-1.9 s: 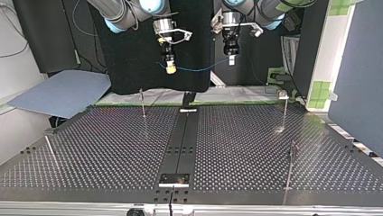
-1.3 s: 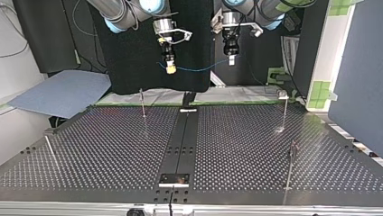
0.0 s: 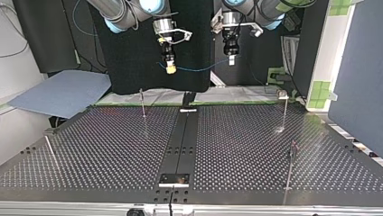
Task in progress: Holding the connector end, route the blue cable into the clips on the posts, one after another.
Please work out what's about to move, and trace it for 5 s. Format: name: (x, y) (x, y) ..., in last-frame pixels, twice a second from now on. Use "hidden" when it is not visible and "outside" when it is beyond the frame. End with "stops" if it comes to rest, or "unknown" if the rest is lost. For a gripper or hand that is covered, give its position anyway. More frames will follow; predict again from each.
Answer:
robot's right gripper: (171, 68) (171, 68) (171, 68) (171, 68) (171, 68) (171, 68) (171, 68) (174, 68) (180, 62) (171, 60) (175, 69)

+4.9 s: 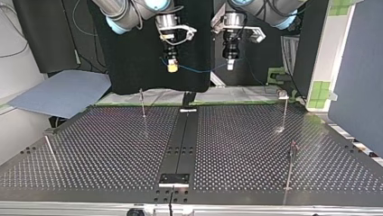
blue cable: (218, 67) (225, 74) (232, 82) (240, 92) (245, 98) (252, 104) (259, 111) (264, 117) (266, 120) (267, 124) (267, 126)
robot's left gripper: (229, 67) (235, 72) (246, 83) (255, 96) (267, 97) (280, 107) (291, 120) (303, 129) (306, 135) (314, 143) (315, 145)
robot's right gripper: (173, 66) (181, 77) (187, 83) (192, 93) (193, 102) (202, 107) (206, 117) (212, 121) (214, 125) (211, 127) (210, 128)

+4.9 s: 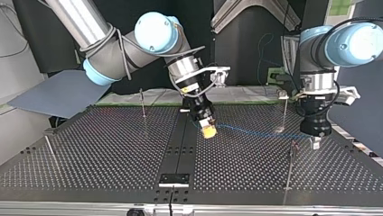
blue cable: (267, 126) (267, 126) (268, 128) (269, 130) (268, 131) (269, 133) (269, 137) stops
robot's left gripper: (315, 145) (316, 147) (318, 152) (318, 157) (315, 159) (313, 163) (314, 164) (316, 166) (312, 164) (325, 165) (317, 158)
robot's right gripper: (210, 128) (212, 127) (212, 131) (210, 133) (211, 134) (214, 139) (211, 143) stops

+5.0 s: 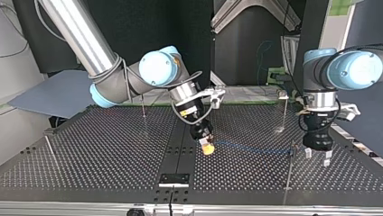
robot's left gripper: (317, 158) (312, 141) (301, 130) (294, 128) (296, 132) (295, 131) (287, 130) (280, 129) (281, 139) (272, 141) (270, 147)

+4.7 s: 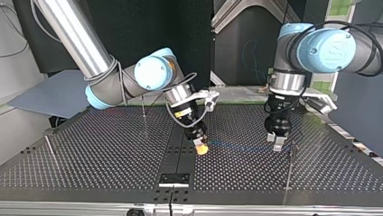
blue cable: (263, 139) (263, 139) (263, 140) (263, 139) (263, 138) (264, 138) (264, 136) (264, 134) (263, 132) (262, 129) (260, 126)
robot's left gripper: (273, 142) (271, 153) (269, 153) (269, 153) (272, 154) (260, 150) (241, 141) (222, 125) (214, 110) (204, 103) (200, 95)
robot's right gripper: (203, 145) (204, 145) (204, 145) (204, 144) (204, 144) (202, 140) (194, 125) (186, 112) (178, 107) (173, 104) (168, 91)

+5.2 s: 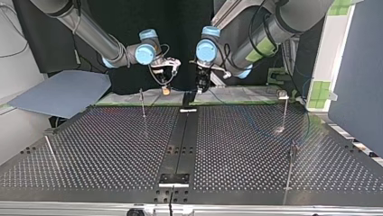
blue cable: (259, 125) (259, 121) (255, 120) (253, 119) (247, 116) (241, 114) (237, 111) (234, 110) (231, 111) stops
robot's left gripper: (199, 91) (197, 82) (191, 78) (188, 75) (177, 72) (170, 73) (166, 75) (161, 76) (155, 79) (154, 78) (148, 85)
robot's right gripper: (167, 89) (163, 80) (159, 79) (155, 73) (145, 71) (130, 76) (126, 77) (117, 77) (117, 79) (116, 79) (114, 81)

